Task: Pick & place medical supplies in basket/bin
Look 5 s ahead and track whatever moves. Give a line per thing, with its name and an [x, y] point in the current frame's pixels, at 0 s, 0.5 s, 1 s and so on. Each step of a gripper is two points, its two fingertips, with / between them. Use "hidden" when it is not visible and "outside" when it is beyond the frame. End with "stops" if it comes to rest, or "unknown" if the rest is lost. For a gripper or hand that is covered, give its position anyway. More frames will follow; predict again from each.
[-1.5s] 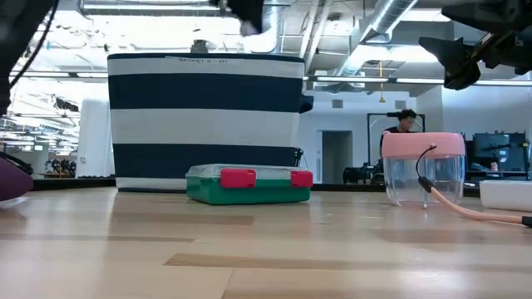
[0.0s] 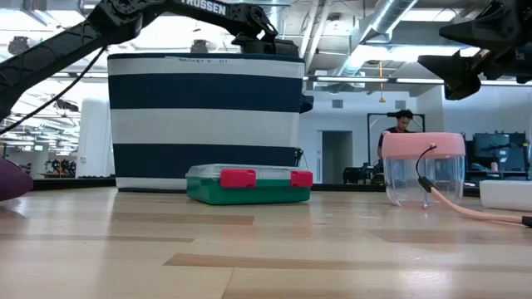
robot's left gripper: [251, 136]/[259, 136] [254, 73]/[258, 72] [273, 28]/[273, 28] outside outside outside outside outside stops
robot's right gripper: [441, 33]/[420, 57] [441, 26]/[420, 51] [442, 24]/[421, 49] [441, 31]/[420, 57] outside/[441, 1] outside outside outside outside outside outside

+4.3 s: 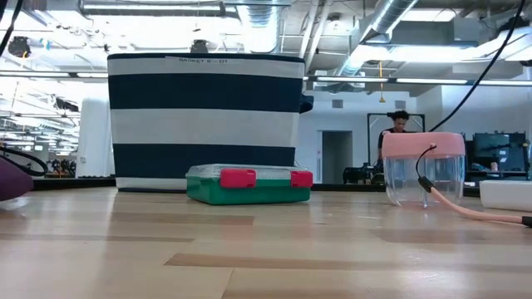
small red item: hidden hidden hidden hidden hidden hidden hidden hidden [221, 0] [266, 60] hidden
robot's right gripper: outside outside outside outside outside outside outside [324, 22]/[315, 33] outside [271, 70]/[273, 71] [264, 107]/[265, 108]

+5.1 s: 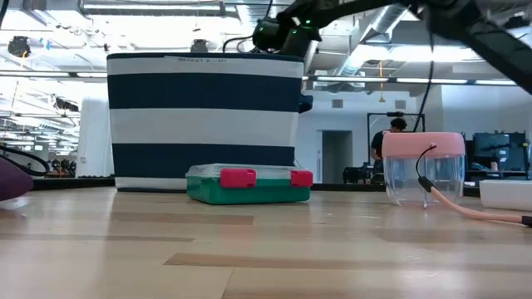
robot's right gripper: [267, 116]/[268, 116] [258, 128]/[260, 129] [252, 144]/[254, 143] [259, 137]/[260, 133] [271, 43]/[273, 43] outside outside [496, 31]/[461, 49] outside/[512, 45] outside outside

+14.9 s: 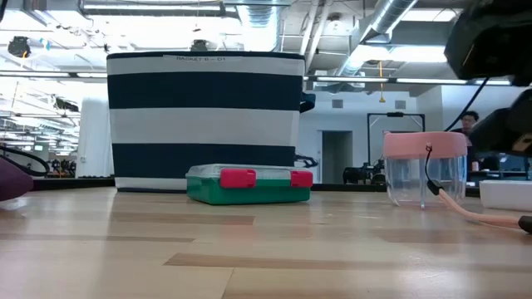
clear container with pink lid and strap: [426, 169] [426, 169] [426, 169] [426, 169] [424, 169] [415, 169] [415, 169] [412, 167] [377, 13] hidden hidden
robot's left gripper: outside [299, 6]/[299, 6] [298, 43]/[303, 38] [295, 47]/[303, 39] [294, 47]/[301, 39] [294, 47]/[301, 39] [292, 49]/[298, 42] [292, 47]/[298, 40] outside outside outside
robot's right gripper: outside outside outside [511, 142]/[481, 155] [444, 190]/[447, 196] [414, 183]/[422, 189] [426, 192]/[426, 192] [415, 109]/[414, 110] outside outside [244, 35]/[245, 35]

